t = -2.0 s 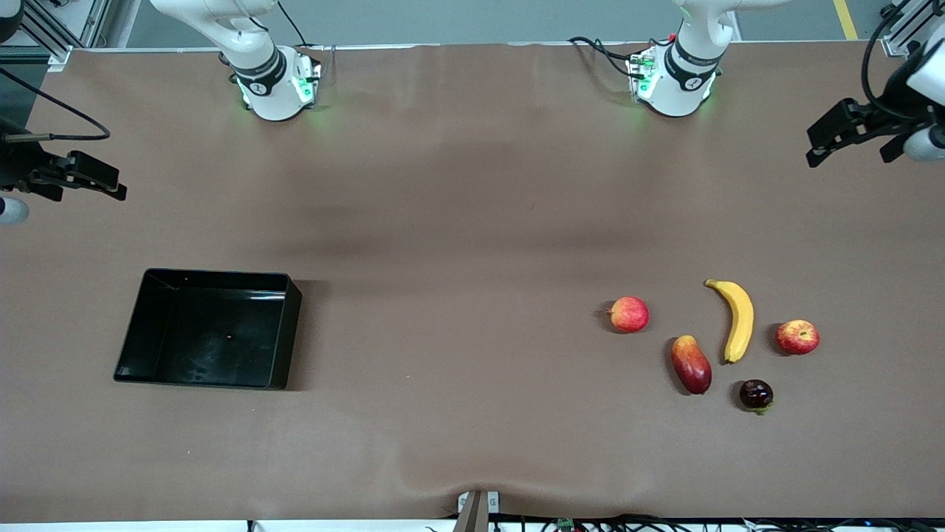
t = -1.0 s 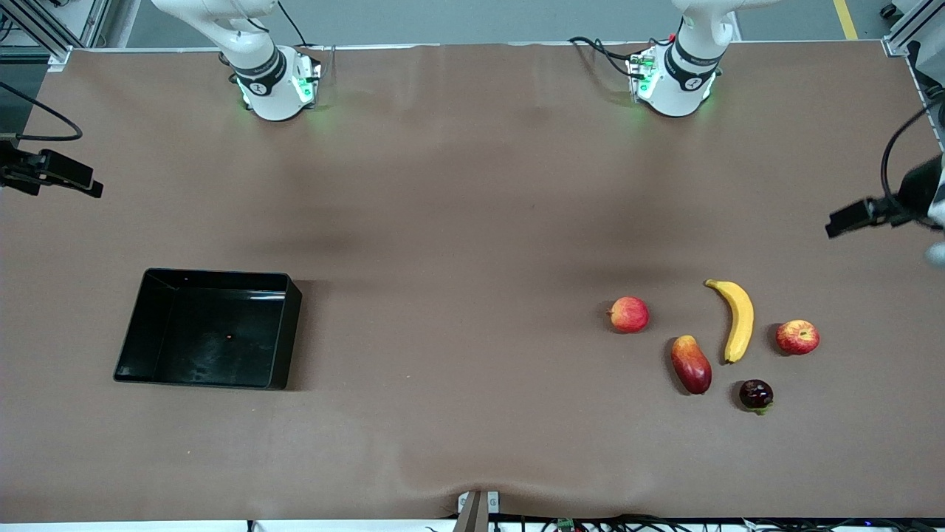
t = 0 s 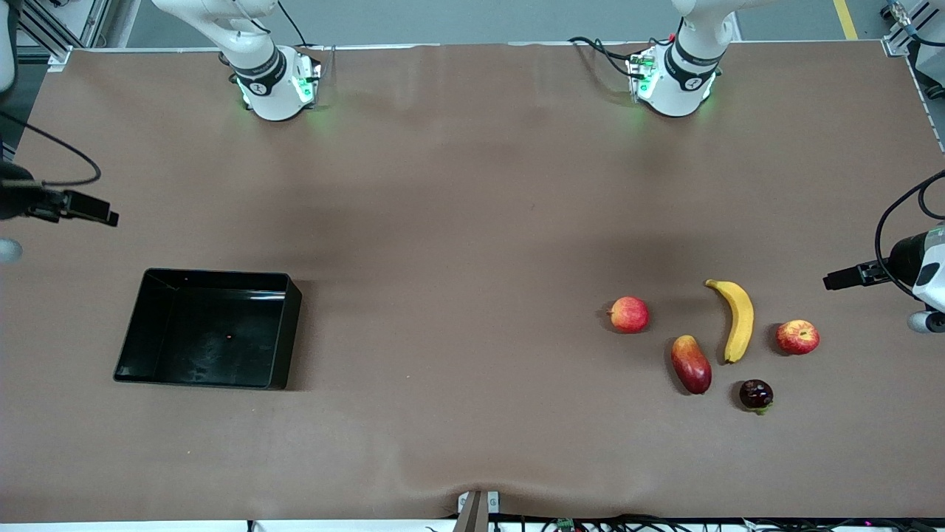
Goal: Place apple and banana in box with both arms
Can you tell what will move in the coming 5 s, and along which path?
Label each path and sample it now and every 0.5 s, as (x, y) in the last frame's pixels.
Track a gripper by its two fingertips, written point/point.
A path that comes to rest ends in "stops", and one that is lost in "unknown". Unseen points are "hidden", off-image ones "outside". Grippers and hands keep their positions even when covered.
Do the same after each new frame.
black box: (208, 328) (208, 328) (208, 328) (208, 328) (208, 328) (210, 330) (258, 333) (397, 318) (480, 283) (508, 273) (515, 272)
red apple: (797, 337) (797, 337) (797, 337) (797, 337) (797, 337) (797, 337) (796, 337) (796, 338) (791, 331) (759, 316) (692, 296)
robot's left gripper: (828, 284)/(877, 274) (830, 289)/(878, 280) (818, 310)/(862, 301) (797, 335)/(837, 327) (787, 336)/(828, 331) (783, 333)/(824, 330) (778, 333)/(818, 330) (780, 333)/(810, 330) (776, 326)/(808, 325) (745, 309)/(779, 307) (677, 290)/(712, 285)
robot's right gripper: (60, 216)/(114, 220) (70, 274)/(118, 279) (113, 323)/(155, 325) (111, 324)/(152, 325) (130, 322)/(160, 323) (144, 322)/(146, 322) (177, 336)/(179, 335) (323, 325)/(325, 324) (413, 276)/(414, 276) (445, 263)/(448, 263) (421, 263)/(454, 266)

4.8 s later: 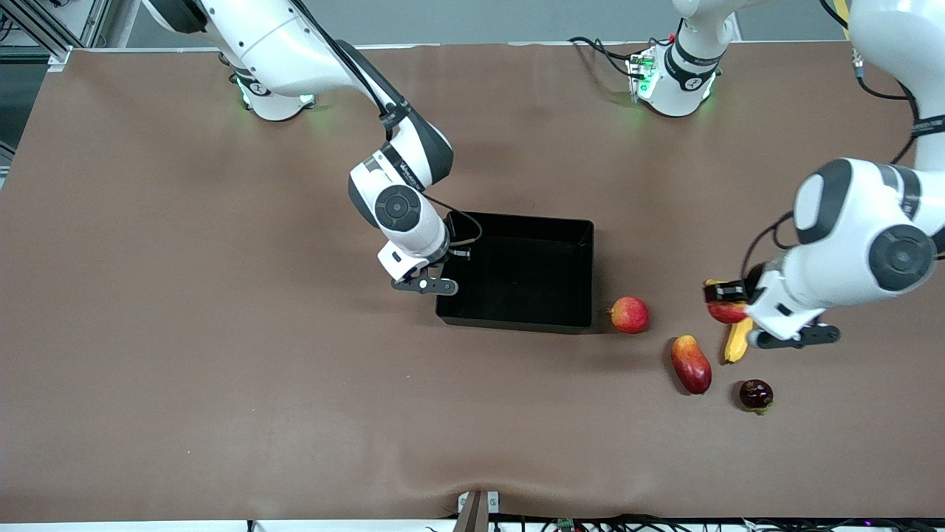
red apple: (728, 306) (631, 279) hidden hidden (545, 272) stops
robot's left gripper: (709, 297)/(744, 294) (610, 272)/(643, 262) (543, 268)/(572, 256) (527, 271)/(553, 261) (528, 291)/(565, 275) (651, 320)/(698, 300) (749, 282)/(808, 266) (803, 228)/(869, 218) (815, 186)/(877, 178) (784, 229)/(839, 223) (754, 294)/(800, 288)
robot's right gripper: (435, 263)/(457, 265) (362, 278)/(404, 282) (244, 289)/(286, 294) (186, 249)/(231, 251) (104, 205)/(158, 208) (95, 203)/(153, 203) (97, 185)/(154, 183) (96, 181)/(153, 183) (95, 179)/(151, 182) (86, 179)/(143, 182) (63, 180)/(120, 182)

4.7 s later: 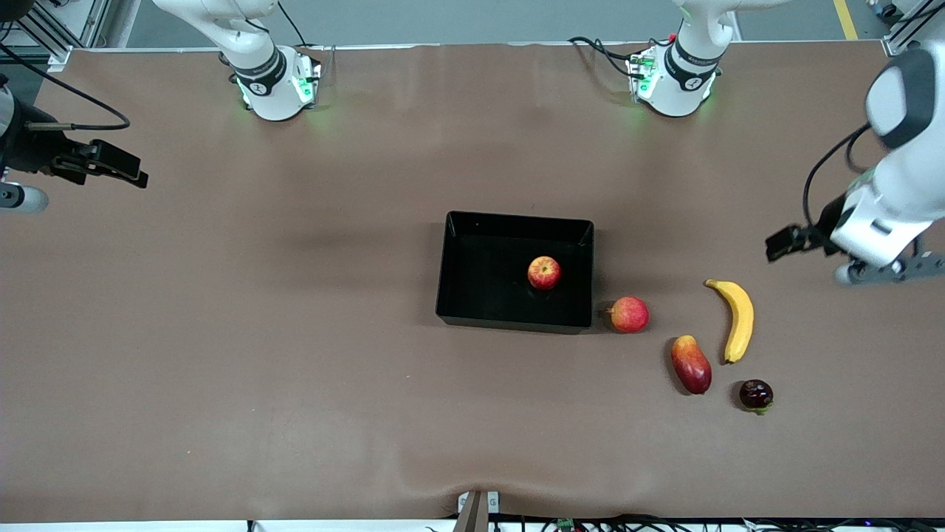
yellow banana: (737, 318) (737, 318) (737, 318) (716, 312) (682, 303) (647, 293) (569, 272) (507, 262) (487, 272) stops
robot's left gripper: (771, 257)/(823, 251) (748, 310)/(792, 304) (727, 328)/(767, 325) (729, 323)/(753, 322) (738, 309)/(756, 309) (670, 291)/(689, 291) (552, 274)/(569, 271) (501, 255)/(518, 253) (483, 272)/(498, 270) (506, 307)/(548, 299) (645, 303)/(699, 291)
robot's right gripper: (87, 179)/(144, 182) (61, 180)/(118, 181) (49, 183)/(108, 186) (28, 182)/(86, 188) stops

